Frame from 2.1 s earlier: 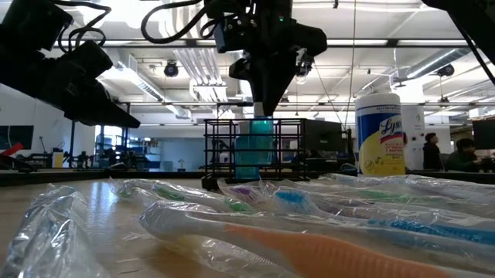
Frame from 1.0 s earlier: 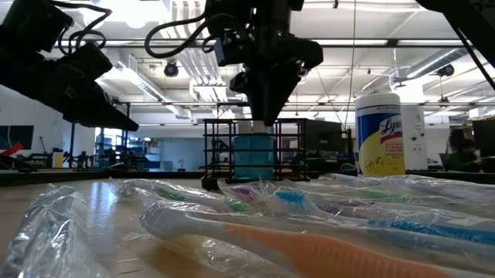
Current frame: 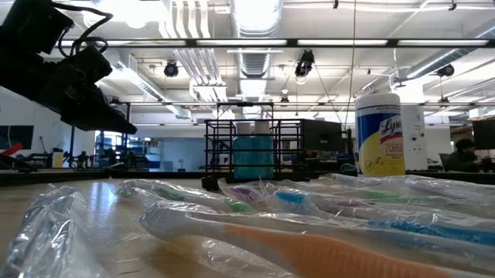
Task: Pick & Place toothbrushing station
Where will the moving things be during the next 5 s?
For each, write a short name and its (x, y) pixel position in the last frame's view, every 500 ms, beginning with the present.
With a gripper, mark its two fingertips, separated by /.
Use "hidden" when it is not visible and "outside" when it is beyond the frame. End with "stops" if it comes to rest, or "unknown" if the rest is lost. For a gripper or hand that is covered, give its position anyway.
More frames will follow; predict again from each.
wrapped blue toothbrush: (377, 182) (377, 182) (377, 182) (377, 182) (377, 182) (377, 182) (377, 182) (379, 183) (374, 183) (367, 68) (342, 46)
robot's right gripper: outside (303, 21)/(302, 23) (331, 96)/(331, 96) (347, 111)/(347, 111) (360, 132)/(360, 133) (362, 155)/(362, 155) (364, 171)/(366, 174) (356, 193)/(362, 194) (356, 189)/(357, 189) (315, 82)/(315, 82) (307, 30)/(307, 30)

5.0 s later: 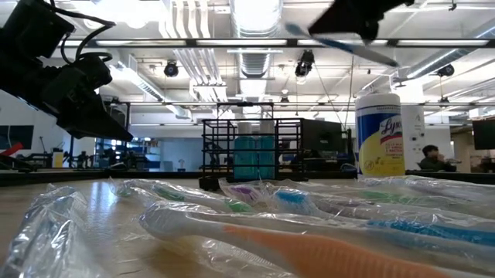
wrapped blue toothbrush: (342, 46) (310, 52) (277, 59) (259, 45) (249, 28) (247, 25) (246, 28) (231, 42) (217, 80) (214, 113) (218, 125)
robot's left gripper: (129, 135)/(129, 135) (130, 134)/(130, 134) (130, 136)/(130, 136) (155, 70)/(154, 68) (212, 19)/(212, 3) (242, 7)/outside outside (224, 15)/(224, 14) (214, 72)/(214, 71) (219, 100)/(220, 99) (221, 122)/(223, 120)
robot's right gripper: (307, 30)/(307, 30) (291, 27)/(291, 27) (253, 49)/(253, 49) (252, 13)/(252, 13) outside outside outside outside (326, 54)/(326, 54) (330, 53)/(330, 53) (330, 54)/(330, 54)

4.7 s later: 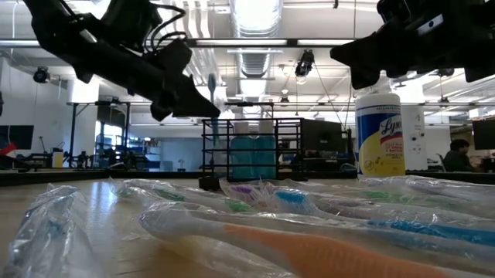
robot's left gripper: (219, 114)/(220, 113) (221, 113)/(225, 108) (208, 79)/(213, 62) (156, 55)/(152, 46) (128, 83)/(128, 83) (124, 89)/(122, 87) (124, 91)/(123, 89) (115, 95)/(114, 93) (113, 94)/(111, 92) (107, 108)/(105, 106) (107, 108)/(105, 106)
robot's right gripper: (330, 53)/(330, 53) (330, 54)/(330, 54) (330, 55)/(330, 55) (328, 45)/(328, 45) (321, 36)/(321, 36) (300, 72)/(300, 72) (253, 99)/(253, 99) (366, 94)/(366, 94) (415, 105)/(415, 105) (398, 127)/(409, 141) (392, 167)/(407, 178)

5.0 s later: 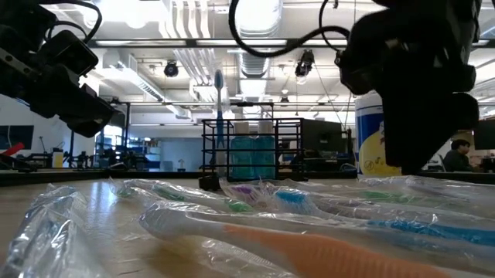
wrapped grey-purple toothbrush: (441, 188) (422, 170) (402, 151) (312, 33) (274, 37) (290, 72) (285, 105) (281, 116) (282, 122) stops
robot's left gripper: (107, 108)/(105, 106) (107, 107)/(105, 106) (107, 107)/(106, 105) (109, 106)/(107, 105) (109, 106)/(107, 105) (113, 107)/(111, 106) (113, 107)/(111, 106) (112, 109)/(110, 108) (113, 107)/(111, 106) (113, 107)/(111, 106) (114, 100)/(112, 99)
robot's right gripper: (392, 167)/(407, 178) (391, 198)/(399, 201) (365, 149)/(365, 150) outside (267, 11)/(268, 12) (287, 41)/(287, 42) (278, 78)/(279, 78) (274, 93)/(275, 93) (272, 86)/(281, 91) (277, 42)/(286, 51) (300, 15)/(305, 26)

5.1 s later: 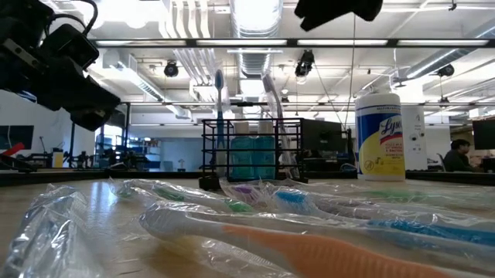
wrapped purple toothbrush: (348, 207) (348, 207) (348, 207) (353, 205) (356, 203) (337, 156) (320, 34) (307, 16) (295, 29) (284, 53) (278, 84)
robot's left gripper: (115, 97)/(113, 95) (113, 90)/(111, 88) (112, 89)/(110, 88) (112, 90)/(110, 88) (112, 91)/(110, 89) (112, 91)/(110, 89) (111, 87)/(109, 85) (111, 86)/(109, 84) (109, 91)/(108, 90) (110, 92)/(108, 91) (108, 99)/(106, 97)
robot's right gripper: (296, 17)/(301, 29) (285, 62)/(290, 76) (268, 164)/(277, 167) (257, 172)/(268, 176) (254, 213)/(263, 211) (251, 162)/(251, 162) outside outside outside (278, 14)/(278, 15) (265, 38)/(266, 38)

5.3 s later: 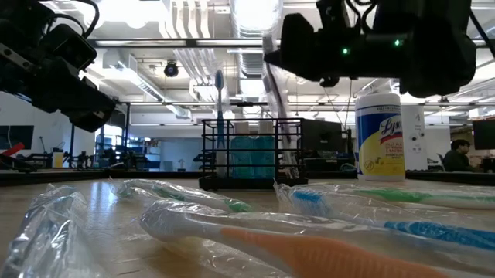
wrapped purple toothbrush: (277, 97) (280, 122) stops
wrapped blue toothbrush: (405, 224) (405, 224) (405, 224) (405, 224) (405, 224) (405, 224) (405, 224) (392, 220) (361, 194) (259, 50) (195, 39)
robot's left gripper: (108, 99)/(106, 97) (109, 97)/(107, 96) (109, 97)/(107, 95) (109, 97)/(107, 95) (109, 97)/(107, 96) (109, 96)/(107, 94) (107, 97)/(105, 96) (107, 98)/(105, 96) (107, 98)/(105, 96) (117, 57)/(110, 50) (133, 9)/outside
robot's right gripper: (266, 58)/(266, 58) (264, 91)/(264, 91) (267, 88)/(269, 88) (274, 57)/(282, 60) (285, 23)/(289, 32) (315, 46)/(319, 62) (372, 180)/(377, 188) (415, 273)/(419, 269) (335, 198)/(335, 198) (225, 26)/(225, 26) (179, 13)/(179, 13)

